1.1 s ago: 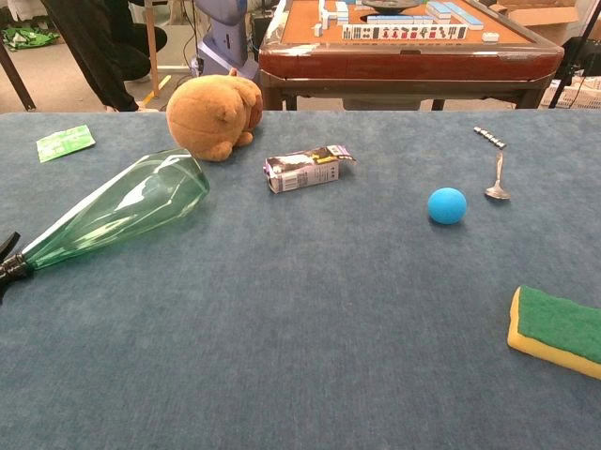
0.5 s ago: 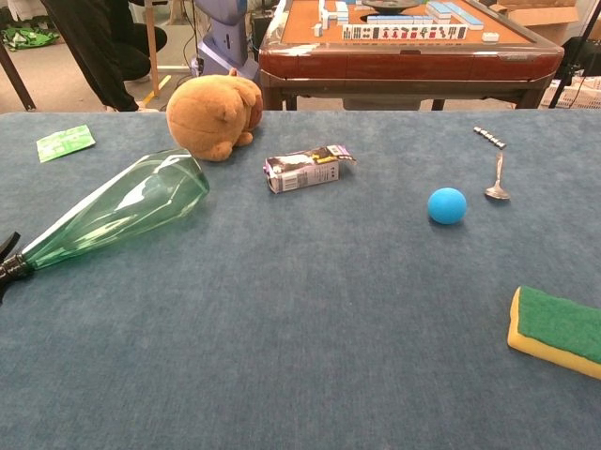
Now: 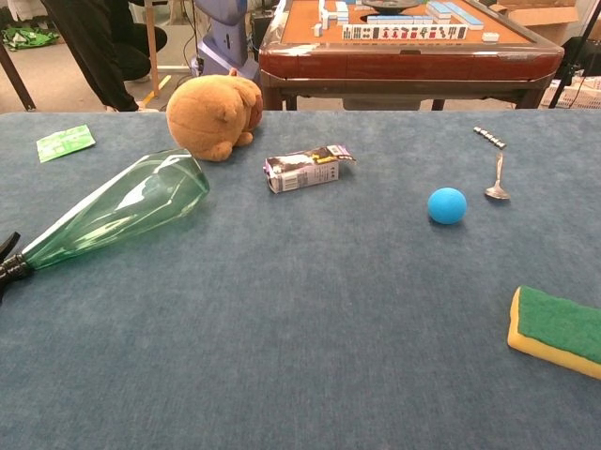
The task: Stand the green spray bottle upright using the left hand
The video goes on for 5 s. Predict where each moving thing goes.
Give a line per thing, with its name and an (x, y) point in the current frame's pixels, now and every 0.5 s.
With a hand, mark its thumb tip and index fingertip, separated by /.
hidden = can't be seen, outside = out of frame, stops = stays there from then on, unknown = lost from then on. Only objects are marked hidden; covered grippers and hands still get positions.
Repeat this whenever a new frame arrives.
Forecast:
green spray bottle: (111, 212) (111, 212) (111, 212) (111, 212) (101, 232) (92, 224) (80, 223) (83, 223) (77, 219) (69, 212) (69, 212)
left robot hand: outside (31, 187)/(100, 114) (112, 218)/(176, 169) (156, 228)/(203, 189) (147, 200)/(174, 170) (109, 174)/(122, 151) (73, 148)/(89, 137) (85, 129)/(104, 139) (78, 135)/(89, 153) (47, 149)/(57, 154) (52, 187)/(82, 163)

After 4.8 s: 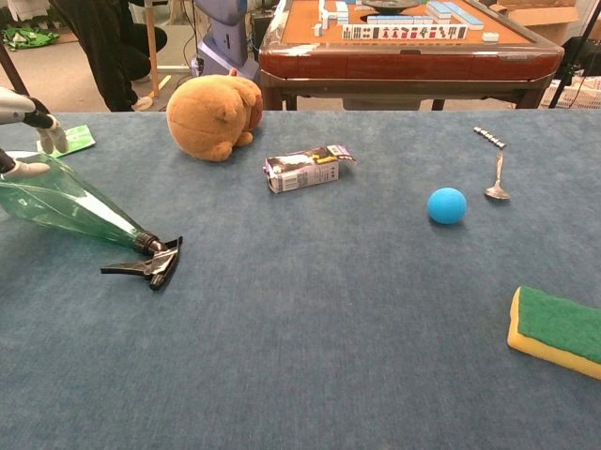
green spray bottle: (69, 212) (69, 212) (69, 212) (73, 206) (112, 165) (147, 118) (152, 122) (144, 135) (141, 138) stops
left robot hand: (48, 168)/(65, 151) (59, 216)/(108, 182) (73, 231)/(125, 198) (80, 229)/(124, 199) (120, 181)/(148, 131) (144, 103)/(142, 69) (146, 107)/(137, 79) (136, 132)/(128, 101) (115, 139)/(113, 104) (56, 144)/(65, 87) (8, 147)/(23, 71)

